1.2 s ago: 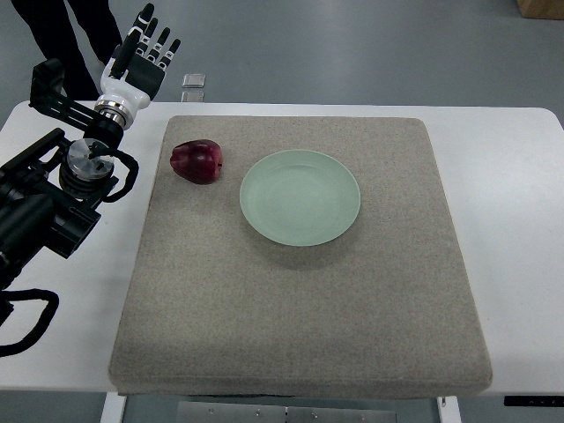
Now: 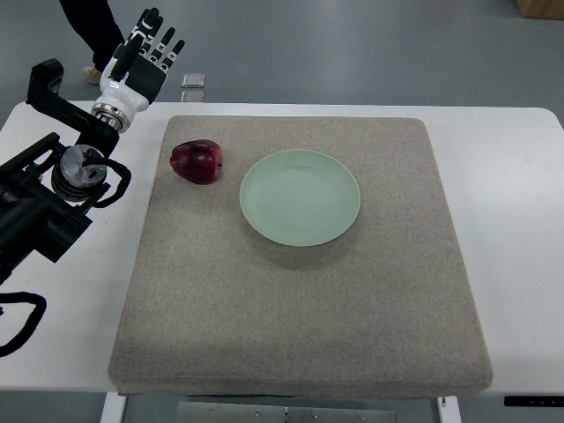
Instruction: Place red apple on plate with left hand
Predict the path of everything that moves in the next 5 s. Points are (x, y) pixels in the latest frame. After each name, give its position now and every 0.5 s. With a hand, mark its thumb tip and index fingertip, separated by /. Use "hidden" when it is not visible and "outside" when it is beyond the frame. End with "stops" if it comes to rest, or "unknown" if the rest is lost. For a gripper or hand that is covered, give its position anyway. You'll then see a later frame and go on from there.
red apple: (197, 161) (197, 161) (197, 161) (197, 161) (197, 161) (197, 161) (197, 161) (197, 161) (196, 162) (190, 165) (220, 148)
black and white robot hand: (155, 11)/(147, 11) (188, 16)/(167, 4) (204, 40)/(188, 4) (207, 76)/(209, 10) (213, 107)/(228, 40) (205, 150)/(237, 90) (190, 172)/(228, 119) (189, 185)/(227, 134) (194, 193)/(230, 147) (194, 192)/(221, 158) (225, 174)/(250, 144)

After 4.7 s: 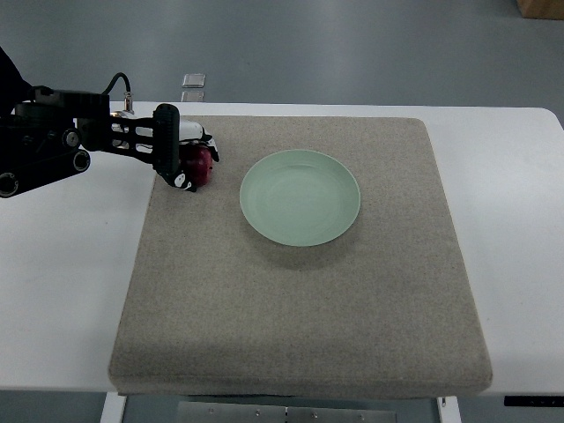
red apple: (188, 164) (242, 137) (291, 164) (297, 184) (293, 192) (291, 196) stops
black and white robot hand: (194, 189)/(218, 160) (246, 164)/(272, 132) (290, 191)/(322, 162) (295, 210)/(327, 183) (291, 219)/(332, 184) (292, 208)/(340, 161) (293, 126)/(326, 55) outside outside (119, 2)/(113, 26) (131, 14)/(123, 37)

